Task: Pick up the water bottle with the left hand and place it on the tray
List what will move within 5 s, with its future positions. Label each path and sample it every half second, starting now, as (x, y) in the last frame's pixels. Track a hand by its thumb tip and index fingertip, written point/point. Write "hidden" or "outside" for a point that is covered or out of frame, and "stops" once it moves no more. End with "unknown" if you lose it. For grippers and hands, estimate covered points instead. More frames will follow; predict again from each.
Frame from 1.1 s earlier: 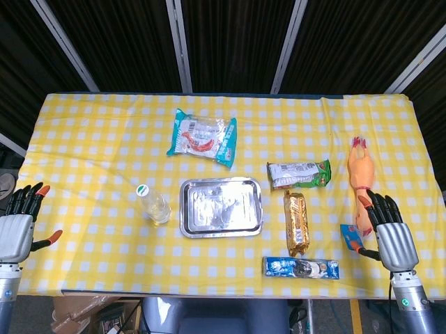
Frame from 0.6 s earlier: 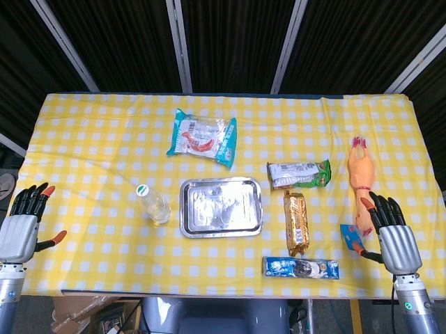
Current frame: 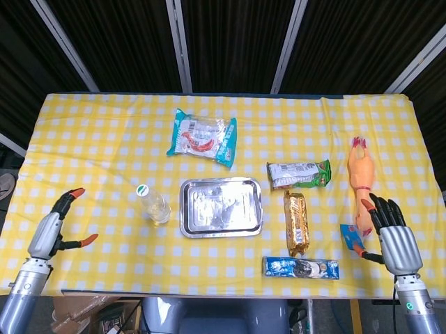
clear plastic water bottle: (155, 205) (155, 205) (156, 206) (155, 205) (155, 201) (164, 190) (166, 183) (161, 188) (172, 197) (193, 206) (151, 201)
left robot hand: (97, 235)/(84, 189) (136, 229)/(126, 185) (160, 220)/(156, 188) (164, 212)/(164, 193) (164, 207)/(165, 190) (174, 199)/(177, 180) (176, 192)/(179, 173) (170, 197)/(172, 179) (181, 206)/(184, 188) (201, 215)/(204, 197) (161, 207)/(162, 191)

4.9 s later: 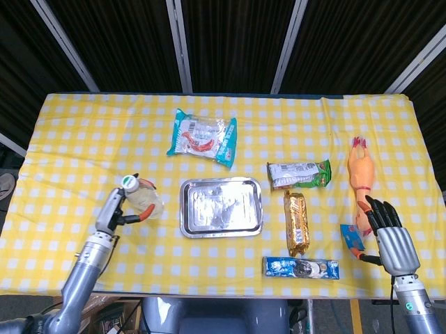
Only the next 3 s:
clear plastic water bottle: (144, 198) (178, 209) (138, 205) (191, 208) (205, 199) (210, 197) (213, 202)
left robot hand: (154, 205)/(155, 188) (188, 219)/(190, 202) (148, 213)/(151, 196) (200, 216)/(201, 199) (214, 206)/(214, 190) (219, 204)/(220, 188) (221, 218)/(220, 194)

